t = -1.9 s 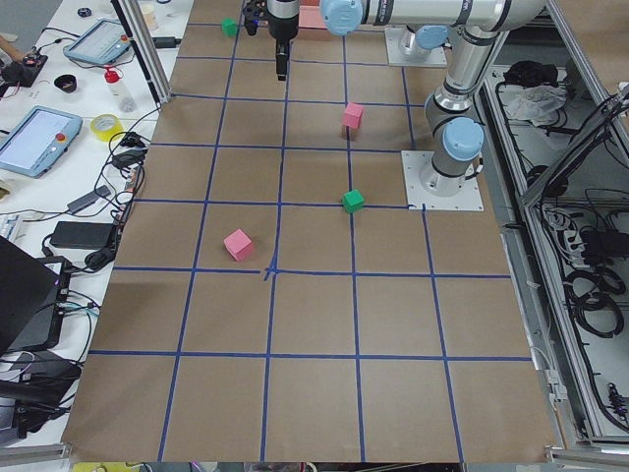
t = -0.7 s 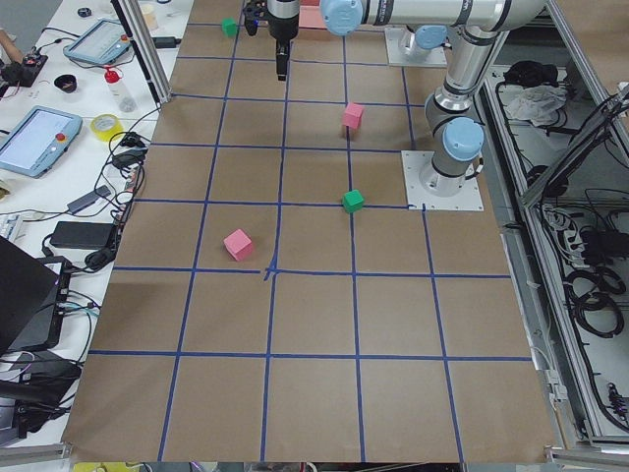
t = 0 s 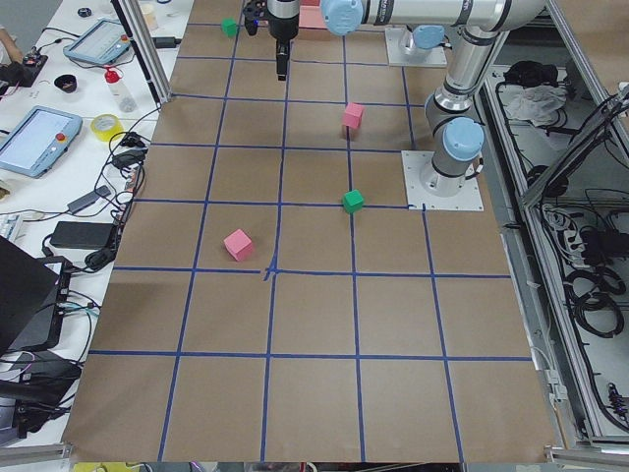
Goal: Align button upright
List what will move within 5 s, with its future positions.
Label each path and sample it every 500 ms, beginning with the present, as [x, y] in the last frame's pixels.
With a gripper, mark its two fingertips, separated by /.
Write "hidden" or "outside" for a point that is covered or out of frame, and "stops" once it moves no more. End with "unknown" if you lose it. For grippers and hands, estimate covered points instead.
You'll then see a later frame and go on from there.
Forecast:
robot's right gripper: outside outside outside outside [305, 0]/outside [306, 7]/outside [306, 13]/[308, 2] [306, 18]/[308, 7] [306, 18]/[308, 13] [304, 7]/[305, 2] outside

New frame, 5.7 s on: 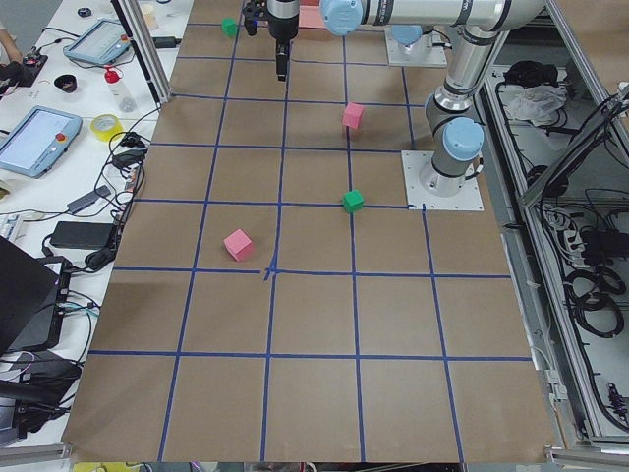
yellow-capped push button: hidden hidden hidden hidden [255, 54] [257, 70] [258, 86] [261, 98] stops
robot's right gripper: outside outside [267, 14]/[267, 8] [261, 53]/[260, 48] [258, 85]/[257, 80] [261, 99]/[261, 93] [264, 103]/[264, 97] [266, 104]/[266, 97] [265, 98]/[266, 85] [270, 63]/[271, 50] [277, 17]/[278, 3]

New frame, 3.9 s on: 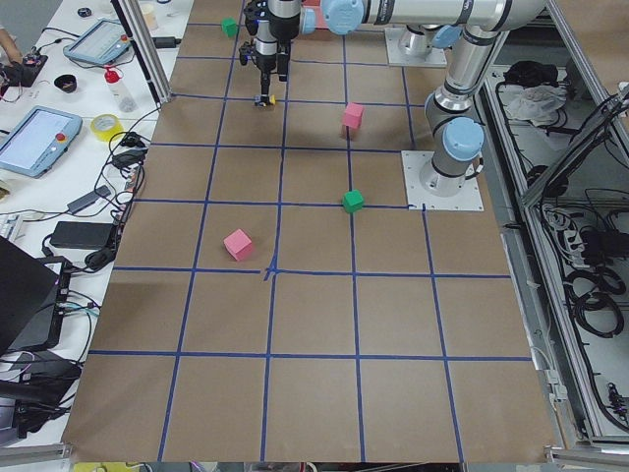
robot's left gripper: [283, 81]/[284, 59] [289, 83]/[288, 61] [287, 81]/[286, 60] [286, 89]/[286, 69] [287, 93]/[286, 75] [287, 101]/[286, 84] [281, 104]/[281, 89] [277, 105]/[277, 90] [274, 107]/[274, 94] [271, 108]/[272, 96] [270, 107]/[271, 98]
robot's right gripper: [266, 102]/[267, 90] [269, 72]/[270, 59] [274, 27]/[274, 13] outside outside stops

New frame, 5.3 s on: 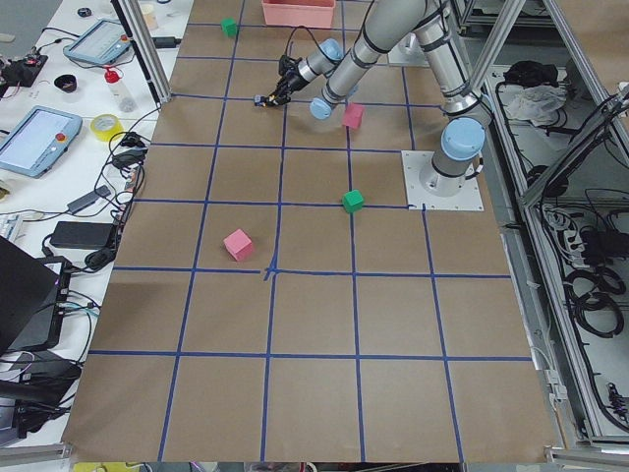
yellow-capped push button: [264, 100] [262, 93] [271, 91] [281, 88] [290, 87] [288, 88] stops
robot's left gripper: [270, 106]/[270, 100] [268, 98]/[268, 91] [275, 93]/[275, 86] [291, 85]/[290, 78] [298, 84]/[294, 77] [293, 87]/[287, 81] [294, 88]/[287, 82] [294, 90]/[287, 85] [295, 92]/[285, 84] [293, 91]/[279, 76] [301, 80]/[296, 61]

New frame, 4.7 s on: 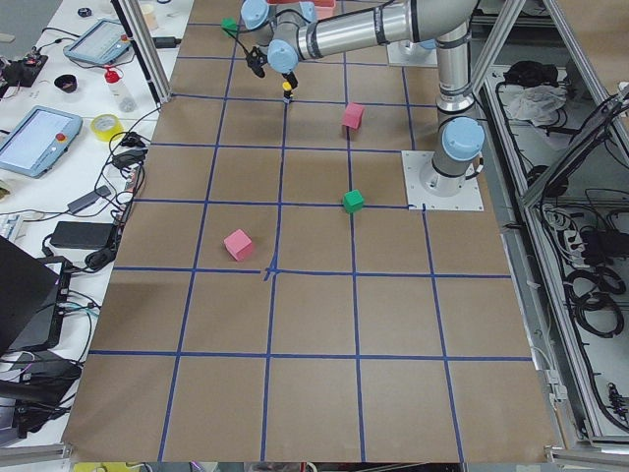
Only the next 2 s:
robot's left gripper: [295, 88]/[283, 71] [304, 73]/[305, 54] [298, 75]/[302, 58] [286, 72]/[290, 53] [283, 74]/[288, 56]

